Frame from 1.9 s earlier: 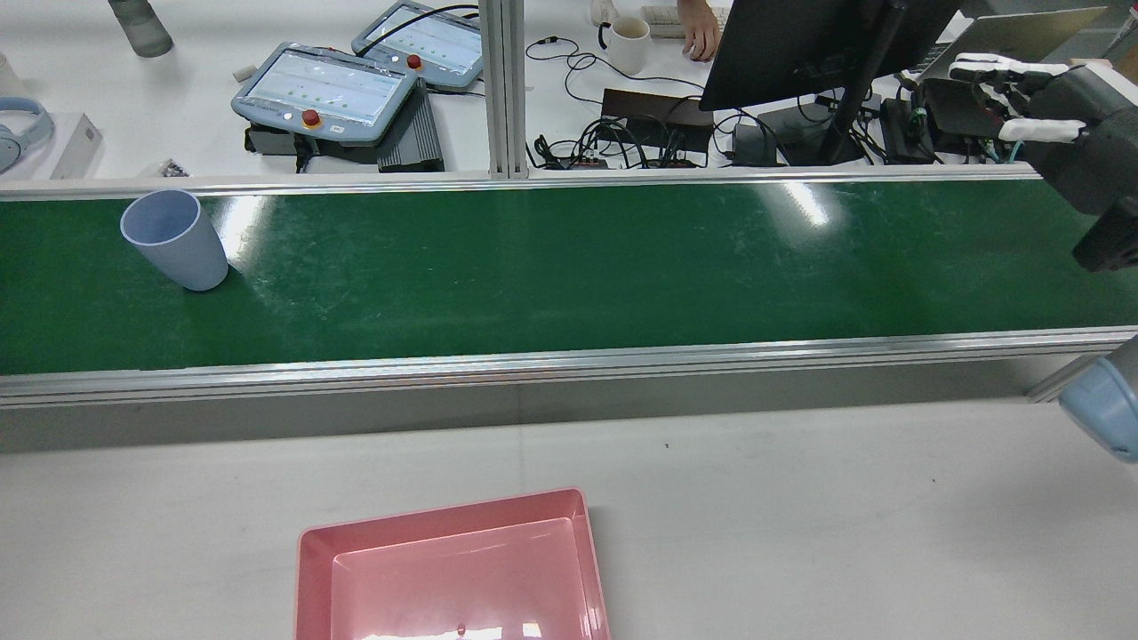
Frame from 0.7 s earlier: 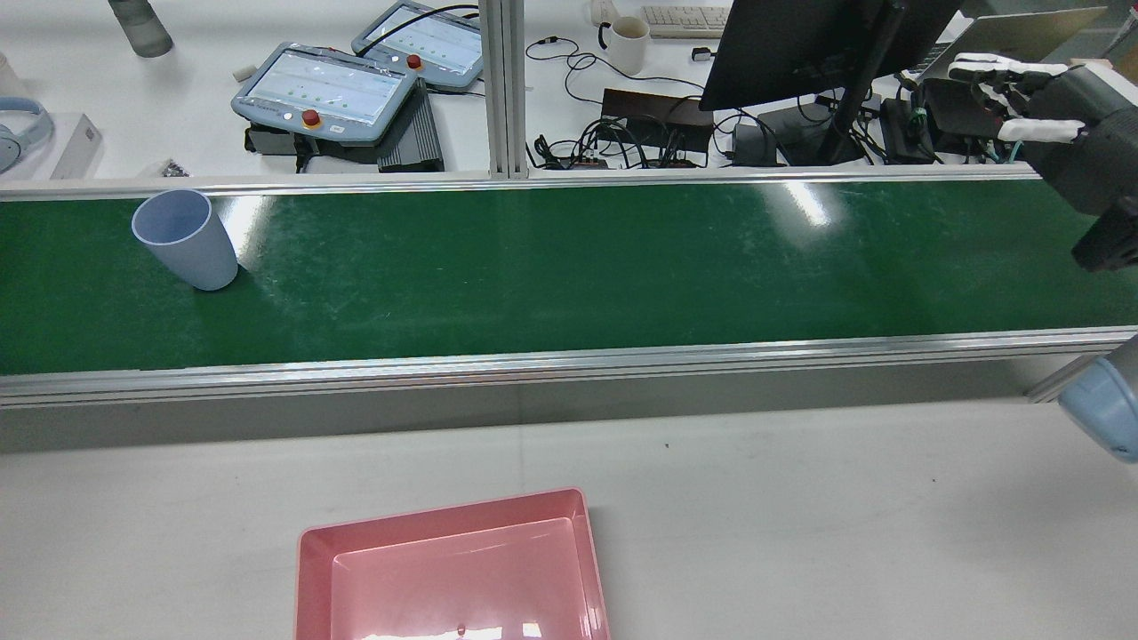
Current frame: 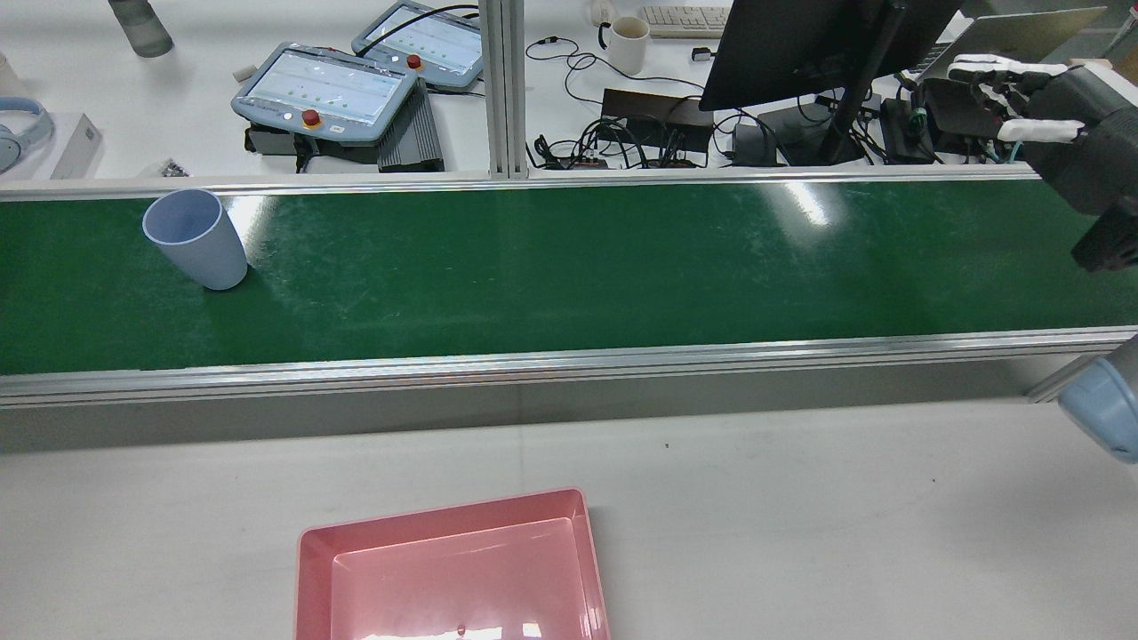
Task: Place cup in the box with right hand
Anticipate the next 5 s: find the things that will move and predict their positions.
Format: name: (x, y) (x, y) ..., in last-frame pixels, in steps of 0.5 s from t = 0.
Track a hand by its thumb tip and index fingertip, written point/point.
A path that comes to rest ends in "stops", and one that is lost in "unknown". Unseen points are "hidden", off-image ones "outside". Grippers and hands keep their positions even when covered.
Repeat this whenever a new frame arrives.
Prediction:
light blue plastic cup: (196, 238) (200, 238) (203, 238) (208, 237) (212, 236) (217, 236) (223, 236) (229, 236) (233, 236) stops

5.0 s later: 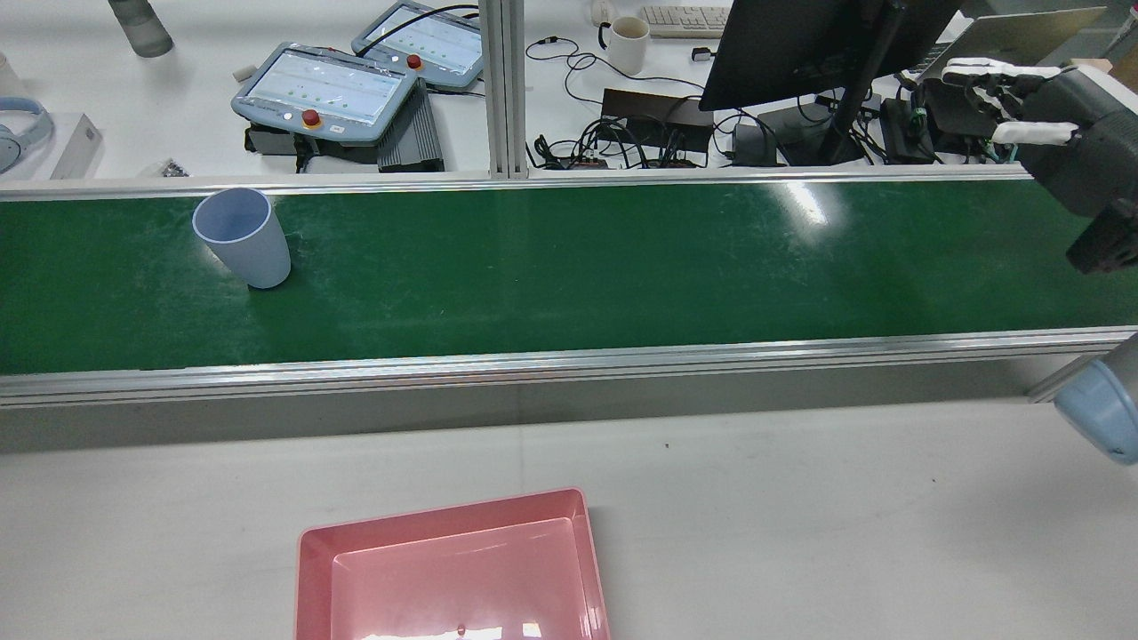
light blue plastic cup: (242, 236) (247, 236) (252, 235) (259, 235) (263, 235) (268, 235) (273, 235) (278, 235) (284, 235) (290, 235) (296, 235)

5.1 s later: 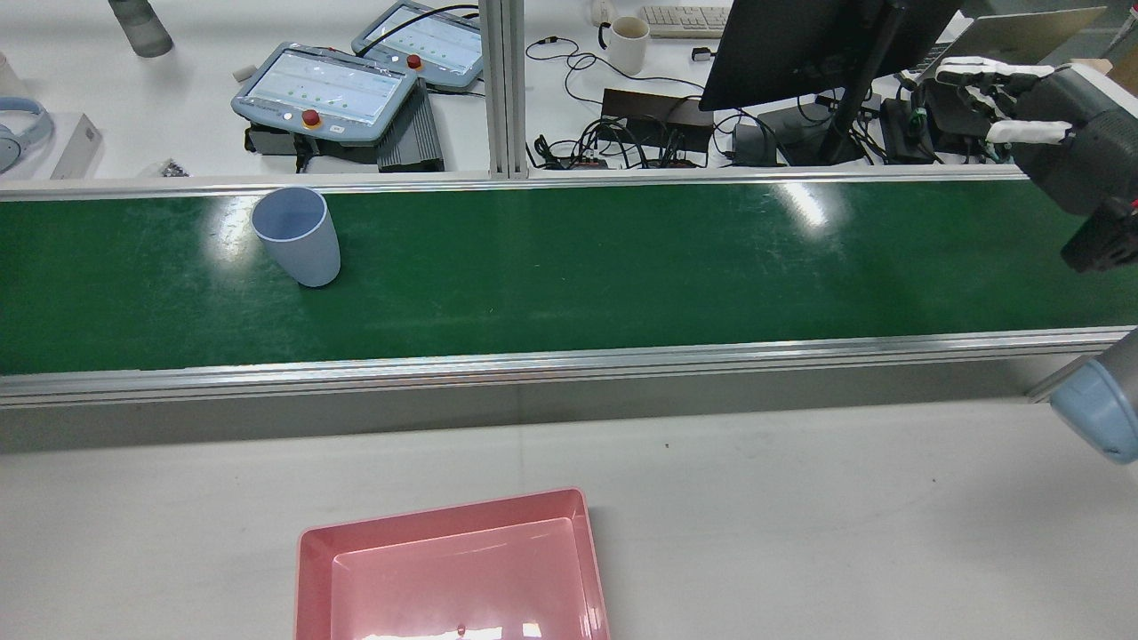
light blue plastic cup: (297, 235) (301, 235) (305, 235) (308, 235) (311, 235) (315, 234) (321, 233) (325, 233) (328, 233) stops
black and white robot hand: (987, 135)/(937, 69) (987, 135)/(937, 69) (987, 136)/(937, 70) (987, 141)/(938, 75) (988, 147)/(940, 81) (1000, 148)/(953, 79) (1019, 145)/(970, 69) (1012, 143)/(959, 65) (990, 152)/(934, 77) (975, 158)/(916, 85) (989, 146)/(932, 75)

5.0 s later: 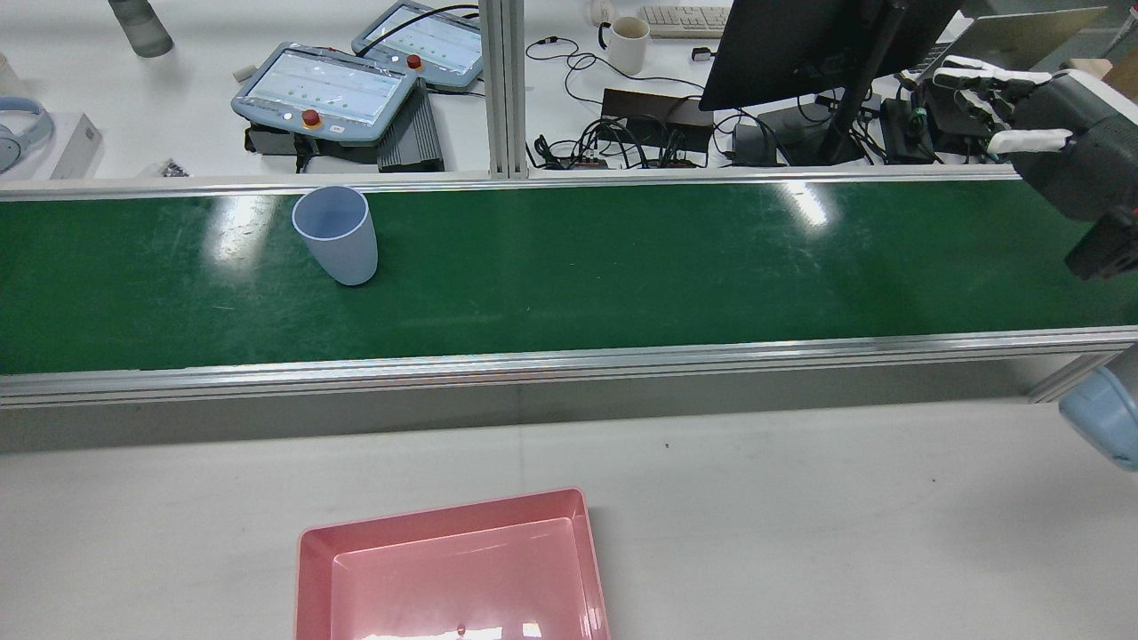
light blue plastic cup: (336, 233) (340, 233) (345, 233) (350, 233) (355, 233) (360, 233) (365, 233) (370, 233) (375, 233) (380, 231) (385, 231)
black and white robot hand: (989, 146)/(932, 75) (1006, 134)/(951, 58) (1051, 124)/(994, 42) (1093, 140)/(1037, 56) (1131, 163)/(1082, 82) (1088, 180)/(1017, 84) (1024, 192)/(948, 101) (981, 196)/(911, 106) (950, 203)/(881, 96) (920, 193)/(867, 102) (866, 183)/(829, 97)

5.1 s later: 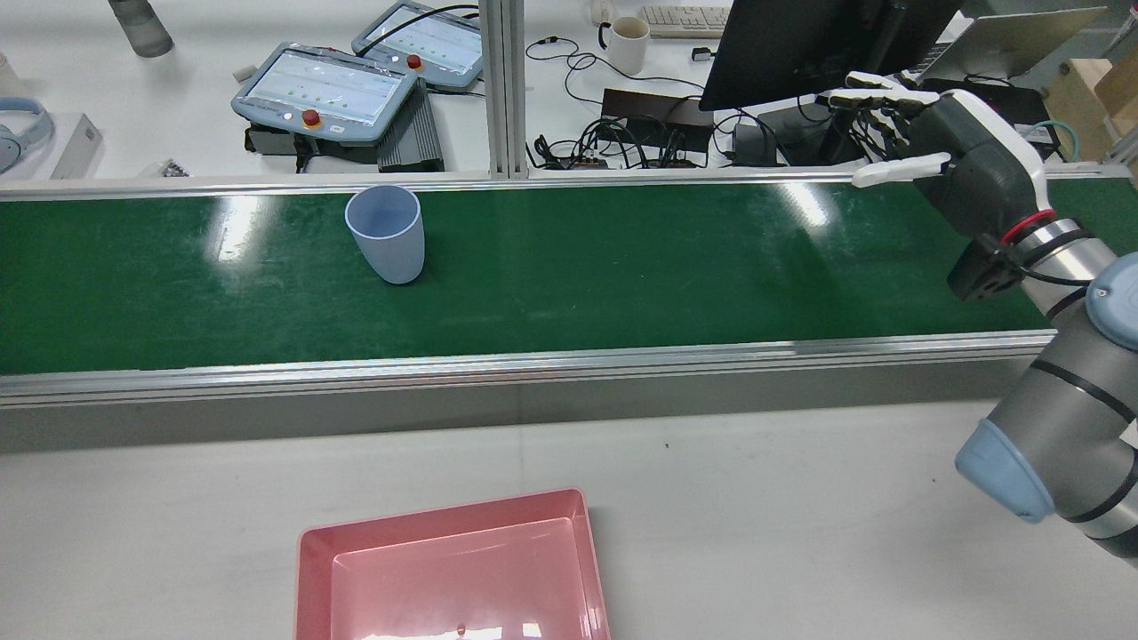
light blue plastic cup: (386, 231) (391, 231) (395, 231) (401, 231) (405, 231) (410, 231) (415, 231) (420, 231) (425, 231) (429, 231) (435, 231)
black and white robot hand: (853, 181)/(820, 96) (823, 206)/(796, 118) (823, 209)/(797, 122) (830, 212)/(803, 126) (836, 214)/(809, 126) (837, 210)/(815, 107) (837, 208)/(812, 109) (837, 207)/(807, 115) (840, 207)/(812, 114) (844, 208)/(821, 111) (853, 205)/(835, 103)

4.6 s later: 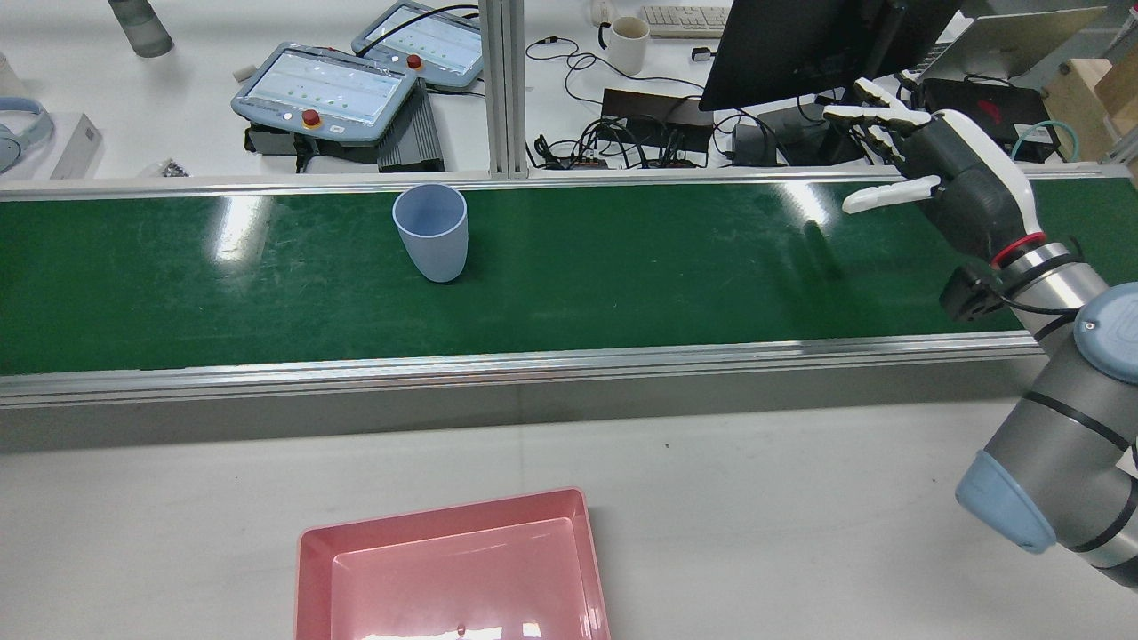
light blue plastic cup: (430, 231) (437, 231) (442, 231) (447, 230) (451, 230) (457, 229) (462, 229) (468, 229) (474, 229) (479, 229) (484, 229)
black and white robot hand: (845, 208)/(823, 110) (856, 204)/(840, 100) (863, 204)/(845, 100) (867, 206)/(842, 107) (871, 209)/(839, 114) (873, 206)/(840, 112) (874, 201)/(846, 104) (875, 195)/(851, 96) (871, 203)/(841, 102) (865, 214)/(828, 112) (861, 214)/(822, 115)

